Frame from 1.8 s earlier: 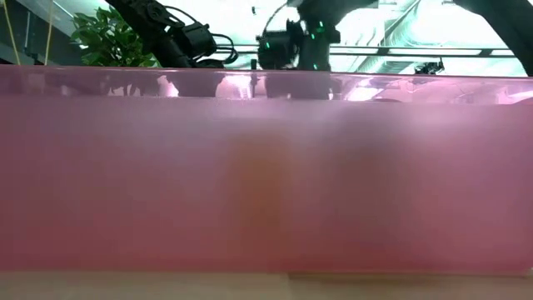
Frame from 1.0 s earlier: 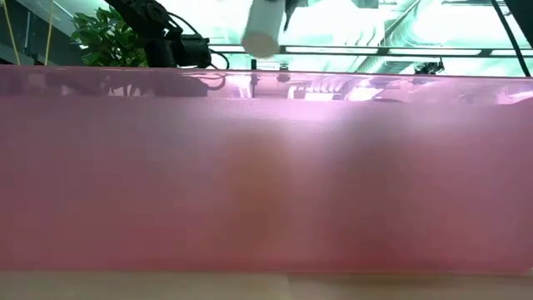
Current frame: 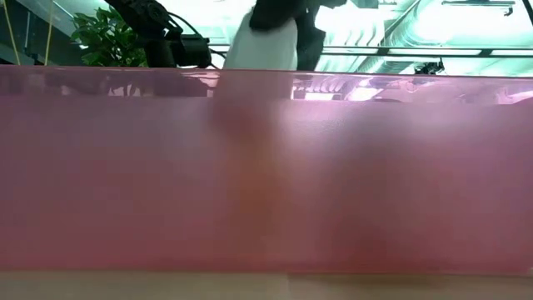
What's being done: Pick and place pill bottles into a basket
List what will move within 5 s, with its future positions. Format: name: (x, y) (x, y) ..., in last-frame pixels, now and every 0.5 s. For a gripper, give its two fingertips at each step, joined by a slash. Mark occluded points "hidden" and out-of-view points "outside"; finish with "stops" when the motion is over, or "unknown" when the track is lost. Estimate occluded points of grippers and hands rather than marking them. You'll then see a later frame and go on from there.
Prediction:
white pill bottle: (257, 77) (268, 120) (289, 143) (296, 152) (296, 163) (297, 169) stops
robot's left gripper: (176, 131)/(185, 132) (173, 141)/(181, 143) (172, 141)/(181, 143) (168, 143)/(178, 143) stops
robot's right gripper: (256, 38)/(254, 73) (273, 71)/(271, 100) (290, 75)/(284, 104) (287, 99)/(282, 126) (290, 78)/(279, 128) outside/(260, 31) (244, 12)/(249, 23) (271, 81)/(283, 83) (277, 95)/(292, 99) (289, 128)/(306, 130) (279, 138)/(302, 144)

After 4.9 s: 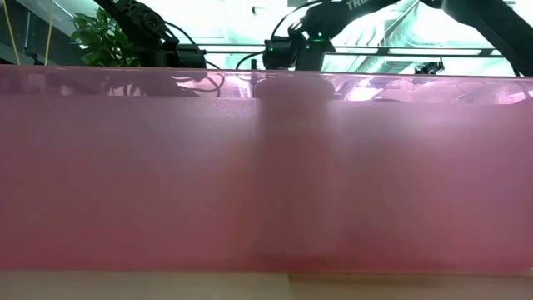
robot's right gripper: (281, 137)/(303, 142) (276, 140)/(302, 147) (274, 163)/(301, 171) (277, 165)/(306, 172) (279, 166)/(307, 174) (278, 166)/(305, 176) (274, 162)/(299, 175) (282, 164)/(309, 175) (275, 162)/(301, 174) (275, 177)/(301, 191) (268, 170)/(292, 184)

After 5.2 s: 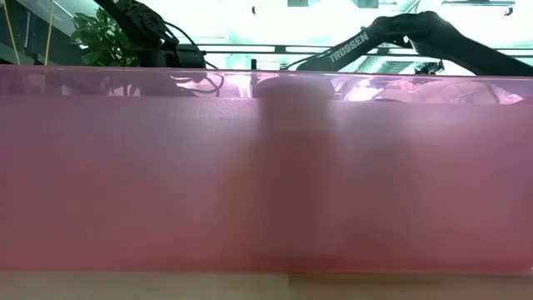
robot's left gripper: (165, 144)/(175, 144) (165, 144)/(175, 144) (173, 142)/(185, 142) (207, 130)/(219, 130) (198, 146)/(208, 152) (217, 146)/(221, 149) (215, 142)/(217, 138) (217, 161)/(219, 157) (220, 162)/(222, 158) (223, 171)/(226, 168) (235, 155)/(247, 148)
robot's right gripper: (263, 162)/(286, 176) (264, 162)/(285, 176) (278, 156)/(291, 172) (287, 136)/(292, 142) (301, 130)/(306, 128) (297, 121)/(302, 120) (299, 122)/(303, 121) stops

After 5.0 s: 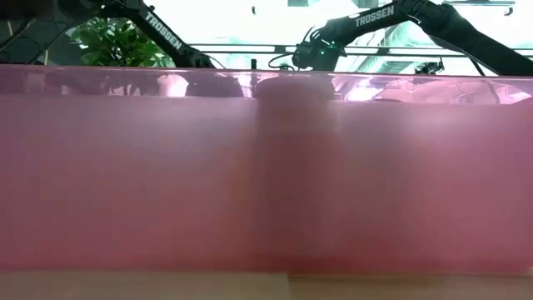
robot's left gripper: (235, 155)/(247, 148) (239, 150)/(257, 139) (234, 161)/(256, 150) (229, 163)/(253, 152) (232, 162)/(255, 151) (233, 163)/(257, 150) (231, 164)/(259, 150) (232, 169)/(261, 155) (232, 169)/(261, 157) (231, 179)/(259, 167) (240, 180)/(264, 168)
robot's right gripper: (301, 123)/(306, 122) (305, 124)/(310, 123) (307, 125)/(312, 124) (309, 126)/(315, 125) (311, 126)/(317, 126) stops

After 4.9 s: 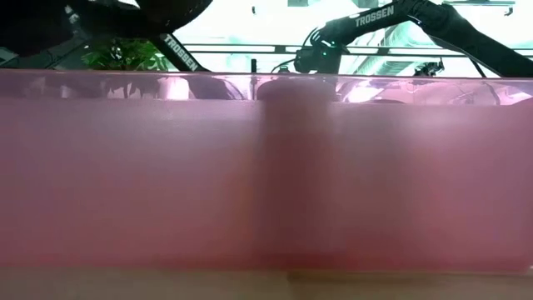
white pill bottle: (298, 169) (298, 169) (311, 169) stops
robot's left gripper: (237, 182)/(263, 169) (244, 178)/(259, 171) (246, 177)/(260, 169) (241, 178)/(255, 170) (240, 171)/(252, 162) (239, 140)/(247, 130) (243, 124)/(246, 112) (247, 116)/(249, 103) (249, 105)/(250, 91) (250, 103)/(251, 89) (253, 100)/(253, 86)
robot's right gripper: (315, 127)/(320, 127) (315, 127)/(320, 127) (315, 127)/(320, 127) (316, 127)/(322, 127) (316, 126)/(321, 128) (299, 111)/(301, 122) (278, 90)/(275, 105) (274, 87)/(271, 103) (264, 84)/(260, 99) stops

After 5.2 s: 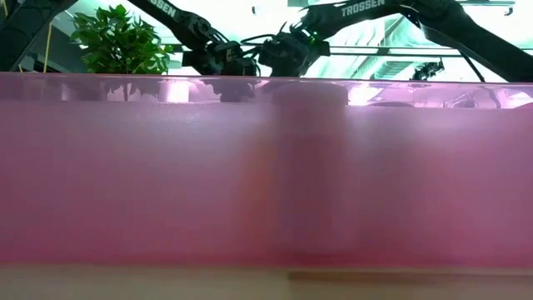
white pill bottle: hidden hidden hidden hidden hidden hidden (233, 79) (205, 47) (189, 81) (182, 108) (178, 113)
green leafy plant: (122, 57) (122, 57) (122, 57) (122, 57) (120, 58) (117, 61) (117, 66) (109, 59) (100, 52) (92, 46) (95, 45)
robot's left gripper: (253, 100)/(253, 86) (253, 101)/(253, 87) (249, 106)/(251, 85) (238, 112)/(244, 98) (186, 114)/(196, 122) (133, 136)/(148, 146) (135, 142)/(151, 150) (132, 144)/(149, 152) (124, 142)/(134, 151) (129, 126)/(143, 130) (136, 128)/(148, 128)
robot's right gripper: (262, 89)/(260, 100) (263, 91)/(260, 99) (266, 97)/(264, 103) (276, 104)/(274, 111) (283, 105)/(281, 112) (273, 94)/(271, 102) (245, 67)/(244, 78) (218, 29)/(218, 48) (209, 48)/(210, 67) (201, 83)/(203, 100) (198, 85)/(200, 101)

